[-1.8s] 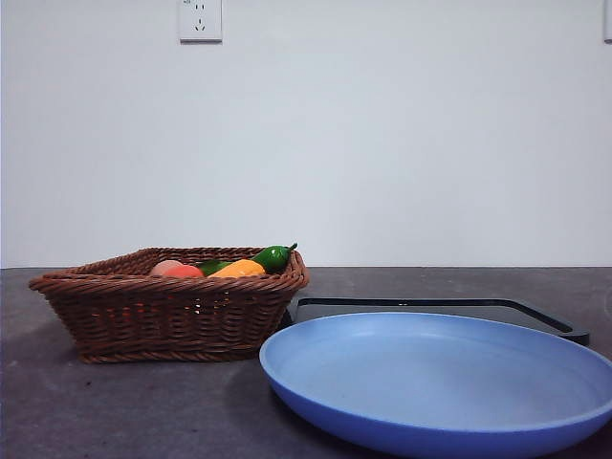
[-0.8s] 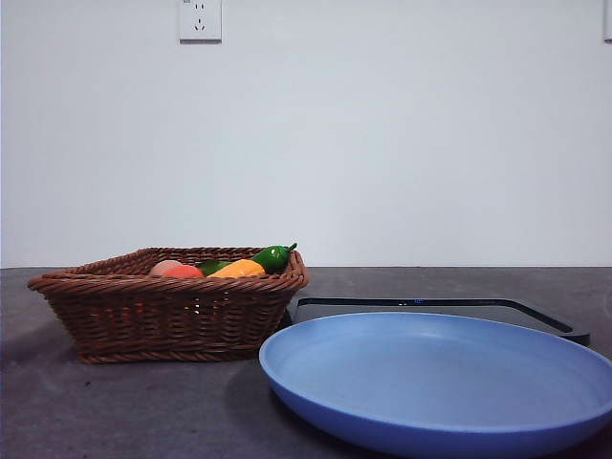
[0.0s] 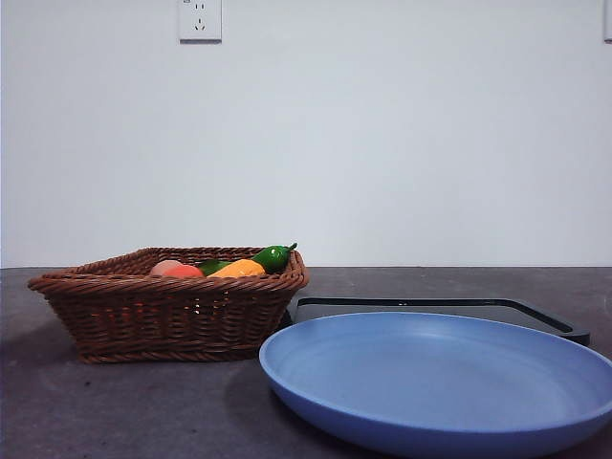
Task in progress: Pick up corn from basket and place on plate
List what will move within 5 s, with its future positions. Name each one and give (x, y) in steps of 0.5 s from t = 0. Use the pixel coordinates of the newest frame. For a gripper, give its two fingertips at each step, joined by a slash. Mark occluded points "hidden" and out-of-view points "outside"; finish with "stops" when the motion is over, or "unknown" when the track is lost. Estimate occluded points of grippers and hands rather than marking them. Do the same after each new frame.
blue plate: (438, 382) (438, 382) (438, 382) (438, 382) (438, 382) (446, 350) (483, 251) (517, 179) (519, 174) (514, 180) (462, 233)
orange corn cob: (226, 281) (226, 281) (226, 281) (226, 281) (226, 281) (226, 281) (226, 281) (226, 281) (226, 281) (234, 267) (268, 128)
left gripper: outside (5, 78)/(0, 139) (7, 77)/(0, 139) (8, 75)/(0, 137) (9, 73)/(0, 136) (48, 68)/(17, 133) (158, 118)/(98, 167) (244, 228)/(182, 253) (252, 287)/(196, 301) (243, 280)/(203, 289) (293, 133)/(240, 146)
right gripper: outside (593, 119)/(610, 160) (540, 228)/(593, 256) (528, 304)/(569, 327) (523, 351)/(546, 365) (540, 314)/(549, 322) (558, 262)/(568, 271) outside outside outside (562, 229)/(570, 236)

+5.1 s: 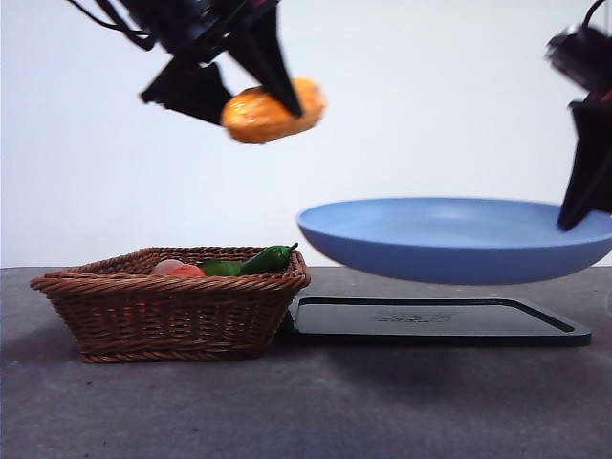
blue plate: (456, 240) (439, 253) (437, 253) (443, 250) (434, 281) (427, 301) stops
orange corn cob: (273, 111) (387, 197) (402, 218) (446, 230) (453, 267) (444, 290) stops
left gripper: (299, 115)/(245, 128) (420, 204)/(352, 213) (435, 209)/(362, 224) (425, 81)/(363, 127) outside outside outside (349, 0)/(295, 3) (362, 0)/(308, 56) (381, 0)/(325, 69) outside
right gripper: (562, 229)/(570, 236) (541, 249)/(549, 255) (538, 247)/(546, 254) (542, 240)/(550, 246) (526, 267)/(533, 273) (506, 283)/(524, 298) (515, 180)/(545, 199) (520, 68)/(555, 93) (552, 112)/(592, 142) (567, 142)/(610, 175) (566, 141)/(610, 174)

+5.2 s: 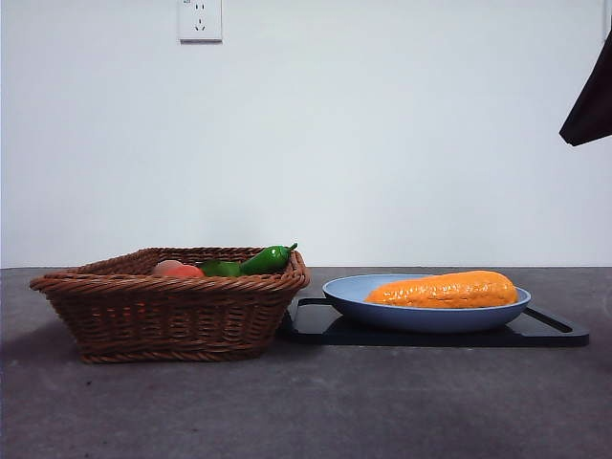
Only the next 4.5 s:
right gripper: (566, 141)/(610, 174) (566, 141)/(610, 174) (566, 141)/(610, 174) (566, 141)/(610, 174) (586, 125)/(610, 160) outside outside outside outside outside

